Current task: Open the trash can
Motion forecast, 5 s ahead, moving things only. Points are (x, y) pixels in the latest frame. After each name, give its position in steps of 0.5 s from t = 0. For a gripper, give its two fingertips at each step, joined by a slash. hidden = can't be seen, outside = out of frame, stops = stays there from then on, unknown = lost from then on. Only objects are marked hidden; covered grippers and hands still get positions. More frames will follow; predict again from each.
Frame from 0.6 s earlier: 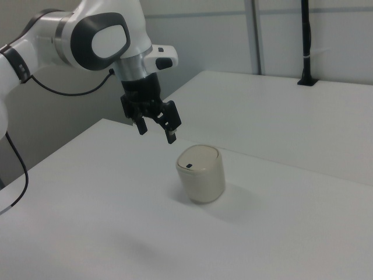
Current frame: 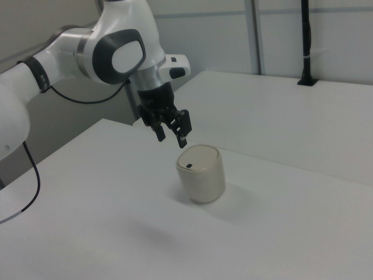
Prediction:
gripper: (184, 146)/(164, 140) (182, 143)/(176, 141) (184, 145)/(183, 145) (188, 153)/(187, 153) (192, 163)/(192, 163) (191, 168)/(191, 168) (190, 166)/(190, 166) (184, 144)/(184, 144) (176, 143)/(163, 139) (183, 149)/(158, 143) (184, 149)/(159, 143)

